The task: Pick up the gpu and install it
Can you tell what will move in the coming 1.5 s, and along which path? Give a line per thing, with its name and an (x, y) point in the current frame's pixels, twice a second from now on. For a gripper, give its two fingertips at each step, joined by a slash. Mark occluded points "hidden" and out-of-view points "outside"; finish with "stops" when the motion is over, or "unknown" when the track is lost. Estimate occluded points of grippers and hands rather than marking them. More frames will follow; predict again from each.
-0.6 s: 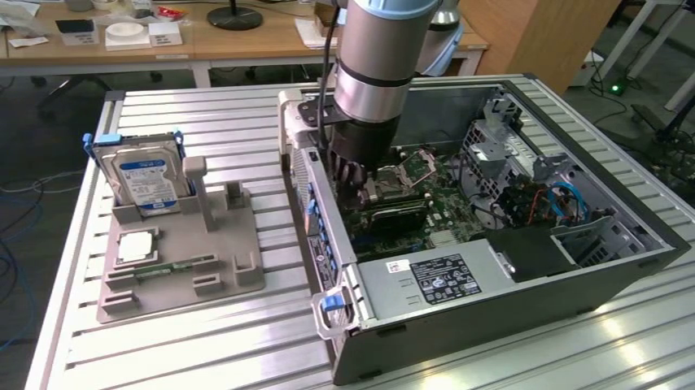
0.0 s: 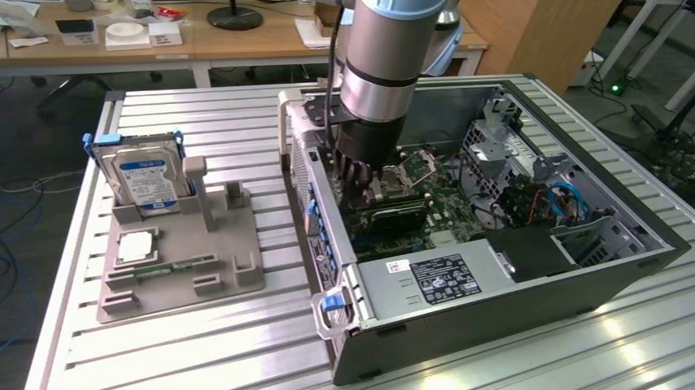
gripper: (348, 213)/(348, 213) (357, 212)/(357, 212) (365, 210)/(365, 210) (369, 209)/(369, 209)

